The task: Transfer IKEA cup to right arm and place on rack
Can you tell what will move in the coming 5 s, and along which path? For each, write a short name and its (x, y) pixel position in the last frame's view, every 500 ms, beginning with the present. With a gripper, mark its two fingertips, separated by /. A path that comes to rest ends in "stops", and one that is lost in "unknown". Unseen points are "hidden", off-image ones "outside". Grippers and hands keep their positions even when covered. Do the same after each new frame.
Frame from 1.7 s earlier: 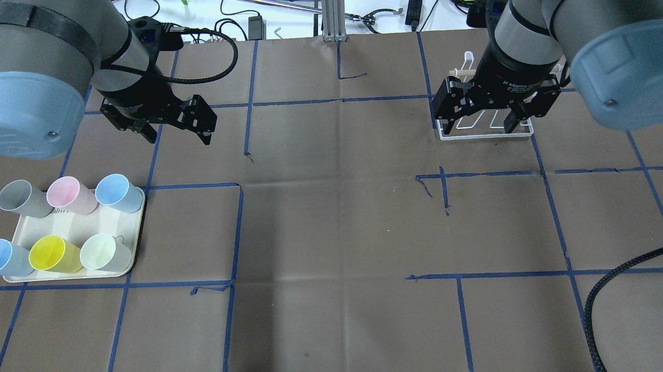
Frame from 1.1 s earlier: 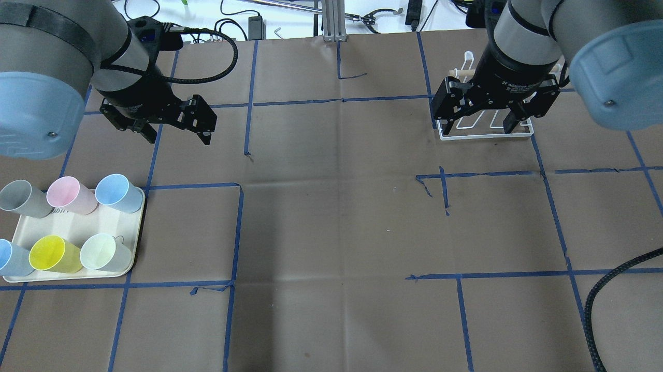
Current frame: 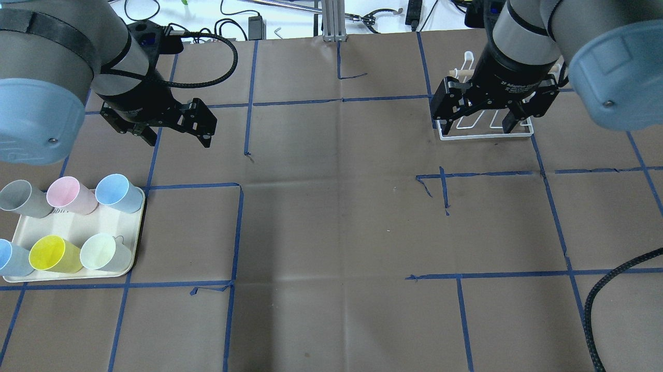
light blue cup: (120, 194) (120, 194) (120, 194) (120, 194) (120, 194) (120, 194) (120, 194) (120, 194) (119, 196) (115, 197) (106, 193)
robot's left gripper: (158, 142)/(207, 143) (143, 142)/(193, 142) (100, 141)/(148, 141) (60, 148)/(104, 149) (67, 159)/(109, 160) (84, 168)/(123, 169) (104, 183)/(141, 183) (112, 193)/(148, 193) (113, 194)/(148, 194) (125, 196)/(137, 196) (115, 190)/(116, 190)
robot's right gripper: (446, 130)/(501, 129) (445, 131)/(501, 130) (445, 130)/(500, 129) (444, 129)/(500, 128) (444, 129)/(500, 128) (444, 129)/(500, 128) (444, 130)/(500, 129) (444, 131)/(499, 130) (443, 130)/(499, 130) (432, 113)/(484, 120) (403, 90)/(446, 116)

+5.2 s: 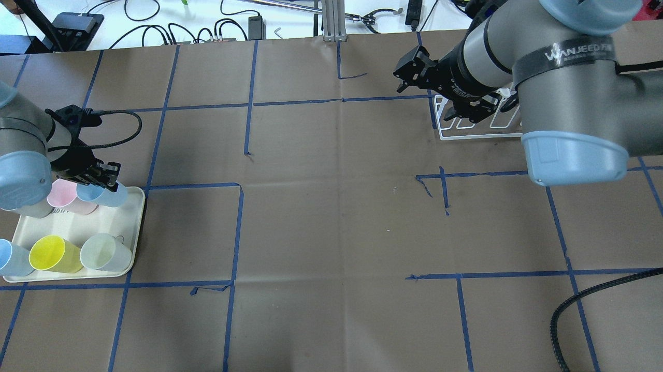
light blue cup: (103, 191) (101, 154) (99, 116) (143, 79) (197, 48) (233, 52) (264, 64) (286, 71) (304, 75) (307, 77) (310, 78)
robot's left gripper: (109, 183)/(110, 183) (97, 146)/(99, 146) (112, 110)/(113, 110) (155, 65)/(156, 65) (198, 44)/(199, 44) (241, 54)/(241, 54) (268, 78)/(269, 79) (290, 85)/(291, 86) (307, 91)/(308, 92) (312, 93)/(313, 94) (312, 93)/(313, 94)
robot's right gripper: (397, 83)/(436, 112) (382, 76)/(410, 113) (374, 75)/(392, 117) (370, 62)/(382, 107) (361, 58)/(368, 105) (362, 63)/(361, 112) (361, 65)/(359, 113) (364, 68)/(362, 115) (351, 59)/(352, 106) (336, 55)/(340, 103) (326, 54)/(331, 101)

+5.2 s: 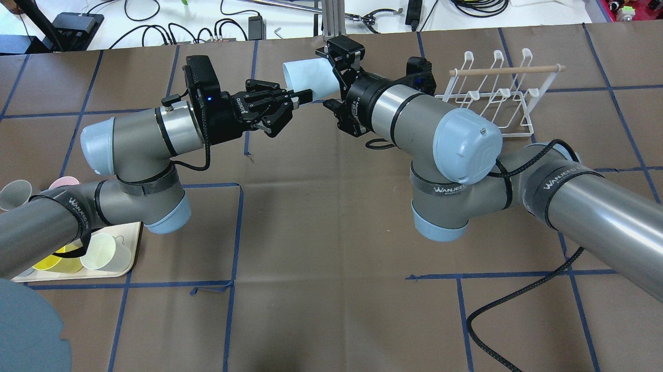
light blue cup: (311, 79) (311, 79) (311, 79) (310, 79) (310, 80) (309, 78) (313, 78) (347, 69) (397, 55) (436, 44) (458, 37)
robot's left gripper: (312, 93)/(313, 94) (312, 93)/(313, 94) (312, 92)/(313, 93) (312, 91)/(313, 92) (303, 82)/(314, 97) (281, 74)/(301, 98) (236, 63)/(258, 80) (212, 52)/(241, 61) (210, 41)/(246, 44) (180, 65)/(223, 64) (157, 118)/(205, 118)
robot's right gripper: (321, 52)/(327, 99) (315, 51)/(322, 97) (313, 54)/(319, 94) (312, 57)/(317, 91) (311, 57)/(317, 92) (311, 55)/(316, 90) (314, 53)/(322, 86) (346, 44)/(361, 71) (391, 26)/(414, 43) (429, 20)/(456, 29) (448, 9)/(477, 11)

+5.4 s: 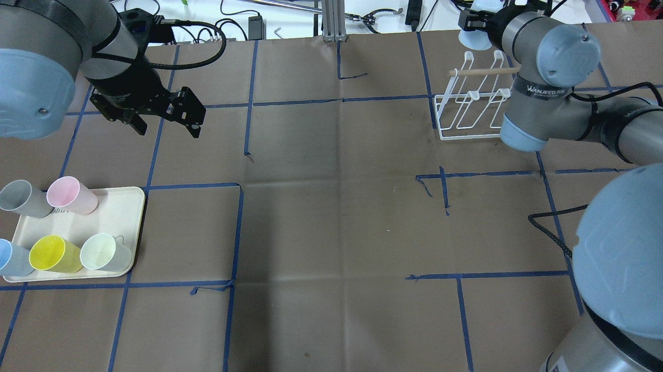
light blue cup: (477, 31) (474, 43) (468, 58) (461, 70) (462, 69) (462, 68) (462, 67) (462, 67) hidden (462, 67) (462, 67)
pale greenish-white cup: (106, 253) (106, 253) (106, 253) (106, 253) (106, 253) (106, 253) (106, 253) (106, 255) (104, 251) (90, 217) (76, 176)
robot's left gripper: (146, 133)/(195, 135) (106, 162)/(154, 161) (59, 207)/(103, 203) (56, 229)/(98, 224) (76, 235)/(116, 230) (95, 245)/(134, 241) (101, 251)/(139, 247) (108, 250)/(129, 249) (116, 247)/(117, 247) (99, 223)/(100, 222) (90, 170)/(92, 170)
robot's right gripper: (467, 13)/(496, 14) (465, 23)/(493, 24) (460, 36)/(487, 37) (450, 38)/(487, 40) (452, 27)/(489, 28) outside outside outside/(441, 15) (390, 2)/(407, 45) (393, 3)/(398, 50) outside/(399, 46)

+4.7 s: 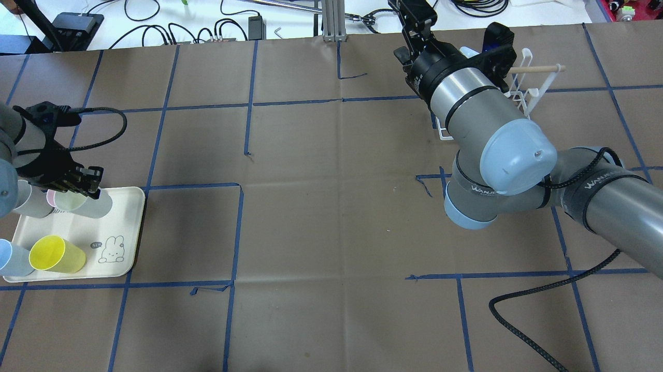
pale greenish-white cup: (83, 200) (72, 154) (123, 100) (169, 52) (207, 22) (242, 42) (292, 63) (297, 62) (302, 63) stops
robot's left gripper: (96, 199)/(97, 199) (85, 149)/(86, 149) (122, 101)/(123, 101) (177, 39)/(177, 39) (209, 21)/(209, 21) (253, 61)/(253, 62) (294, 75)/(295, 76) (298, 76)/(299, 76) stops
robot's right gripper: outside/(399, 47) outside/(399, 47) (395, 0)/(395, 49) (394, 2)/(394, 51) (387, 11)/(388, 59) (381, 17)/(383, 65) (379, 22)/(380, 70) (378, 32)/(380, 79) (368, 44)/(373, 91) (342, 46)/(350, 93) (325, 52)/(335, 98)

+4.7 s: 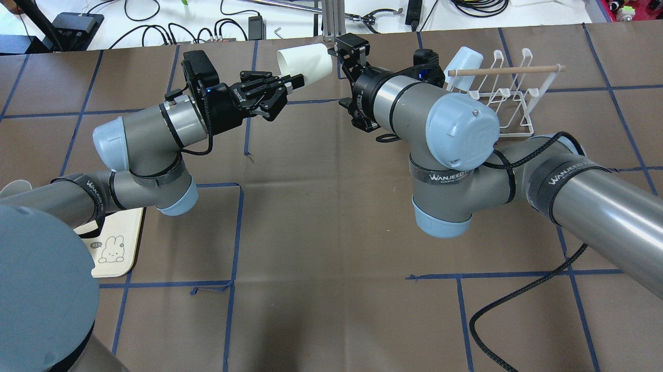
pale greenish-white cup: (305, 64) (305, 64) (305, 64) (305, 64) (305, 64) (305, 64) (305, 64) (304, 65) (302, 66) (301, 67) (318, 58)
robot's left gripper: (303, 78)/(304, 78) (303, 78)/(304, 78) (303, 78)/(304, 79) (303, 78)/(304, 79) (303, 77)/(304, 78) (303, 78)/(304, 78) (303, 78)/(304, 79) (302, 77)/(304, 79) (296, 71)/(308, 84) (278, 66)/(297, 85) (226, 60)/(244, 78)
robot's right gripper: (335, 50)/(344, 97) (315, 49)/(326, 95) (307, 41)/(318, 87) (306, 44)/(317, 89) (304, 44)/(315, 88) (303, 41)/(314, 85) (302, 42)/(313, 83) (301, 47)/(310, 80) (301, 47)/(310, 81) (300, 47)/(310, 80) (315, 38)/(324, 72)

